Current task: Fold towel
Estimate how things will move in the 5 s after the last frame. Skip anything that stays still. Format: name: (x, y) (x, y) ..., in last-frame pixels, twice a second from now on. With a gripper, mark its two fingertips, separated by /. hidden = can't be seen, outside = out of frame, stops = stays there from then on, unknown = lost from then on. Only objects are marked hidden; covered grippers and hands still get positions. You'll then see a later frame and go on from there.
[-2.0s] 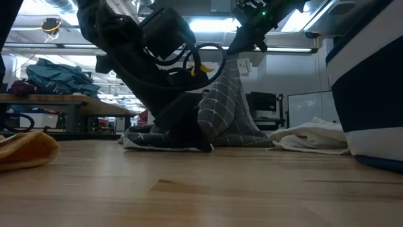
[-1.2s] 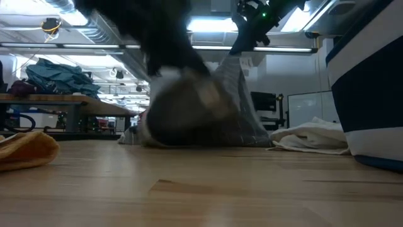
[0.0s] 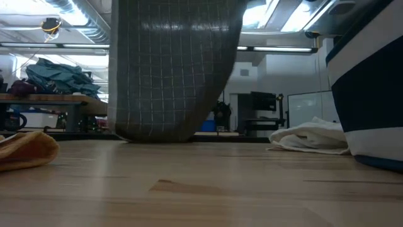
gray checked towel: (173, 63) (177, 64) (181, 65) (185, 66) (190, 66) (193, 66) (193, 66) (192, 66) (192, 66) (188, 68) (184, 70)

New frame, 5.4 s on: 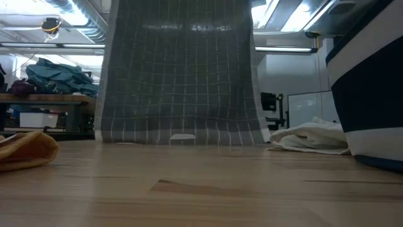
gray checked towel: (181, 72) (181, 70) (181, 69) (165, 70) (139, 73) (128, 77) (129, 84) (136, 94) (144, 100) (147, 103) (147, 106)
robot's left gripper: outside outside outside outside outside outside outside (86, 26)/(86, 26) (93, 39)/(93, 39) (82, 54)/(82, 54) (63, 61)/(63, 61)
robot's right gripper: outside outside outside outside outside outside (236, 17)/(236, 17) (228, 49)/(228, 49) (222, 56)/(222, 57) (223, 77)/(223, 77) (223, 73)/(223, 74)

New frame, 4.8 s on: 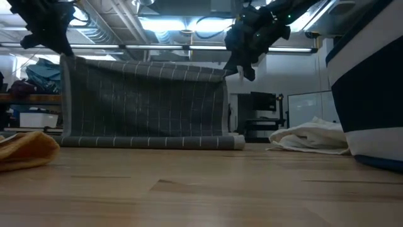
gray checked towel: (147, 105) (146, 107) (145, 112) (144, 124) (145, 140) stops
robot's left gripper: (73, 59)/(73, 59) (58, 61)/(58, 61) (52, 69)/(52, 69) (49, 70)/(50, 69) (46, 73)/(51, 69) (49, 71)/(53, 68) (95, 50)/(96, 47) (114, 49)/(114, 49) (136, 85)/(136, 85) (139, 120)/(139, 120) (136, 121)/(136, 121)
robot's right gripper: (223, 76)/(223, 76) (229, 84)/(229, 84) (229, 97)/(229, 97) (232, 107)/(233, 109) (236, 105)/(237, 111) (215, 97)/(217, 102) (198, 62)/(200, 68) (194, 98)/(195, 98) (198, 110)/(198, 110) (212, 122)/(212, 122) (213, 128)/(213, 128)

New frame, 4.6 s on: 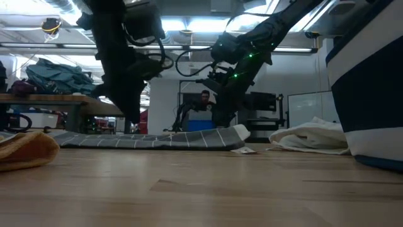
gray checked towel: (146, 140) (146, 140) (148, 140) (152, 140) (154, 143) (154, 143) (157, 142) (166, 141) (152, 143) (138, 144) (132, 144)
robot's left gripper: (137, 123)/(137, 123) (136, 122)/(136, 122) (126, 147)/(127, 147) (109, 143)/(109, 143) (115, 123)/(115, 123) (144, 107)/(144, 107) (154, 149)/(154, 149) (137, 157)/(137, 157) (133, 127)/(133, 127) (123, 93)/(123, 93) (81, 112)/(79, 111)
robot's right gripper: (215, 123)/(215, 123) (214, 132)/(214, 132) (218, 139)/(218, 139) (225, 148)/(225, 148) (211, 127)/(211, 128) (209, 117)/(209, 117) (218, 146)/(218, 146) (232, 157)/(232, 158) (208, 155)/(208, 155) (180, 127)/(180, 127) (195, 103)/(195, 103)

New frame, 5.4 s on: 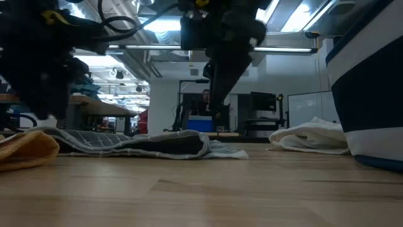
gray checked towel: (132, 144) (132, 144) (132, 144) (132, 144) (132, 144) (132, 145) (132, 145) (128, 146) (125, 137) (130, 113) (141, 94)
robot's left gripper: (59, 118)/(42, 118) (61, 116)/(35, 114) (65, 114)/(41, 112) (71, 111)/(48, 107) (82, 133)/(60, 138) (78, 150)/(56, 158) (81, 150)/(61, 159) (67, 156)/(62, 157) (44, 141)/(44, 141) (21, 76)/(20, 76) (73, 43)/(73, 43)
robot's right gripper: (217, 105)/(214, 109) (227, 101)/(212, 102) (231, 103)/(215, 103) (231, 103)/(215, 103) (230, 125)/(213, 120) (233, 156)/(218, 147) (235, 167)/(220, 156) (234, 168)/(233, 167) (251, 167)/(251, 166) (247, 88)/(247, 88) (229, 43)/(229, 43)

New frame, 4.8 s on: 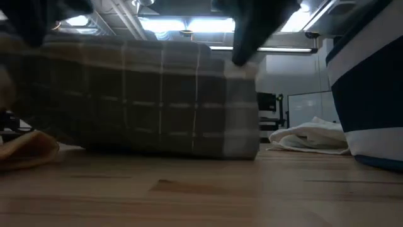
gray checked towel: (133, 99) (148, 94) (157, 106) (158, 131) (157, 142) stops
robot's left gripper: (39, 45)/(39, 45) (101, 46)/(101, 46) (128, 65)/(128, 65) (130, 91)/(130, 94) (113, 103)/(112, 109) (61, 108)/(53, 107) (57, 109)/(46, 106) (79, 69)/(69, 67) (86, 54)/(84, 49) (116, 82)/(111, 80) (108, 105)/(102, 103)
robot's right gripper: (239, 65)/(239, 65) (220, 42)/(220, 42) (223, 69)/(223, 69) (234, 108)/(233, 105) (246, 117)/(243, 113) (261, 114)/(255, 118) (255, 113)/(249, 117) (292, 86)/(281, 91) (276, 44)/(271, 52) (281, 89)/(278, 97) (256, 89)/(251, 94)

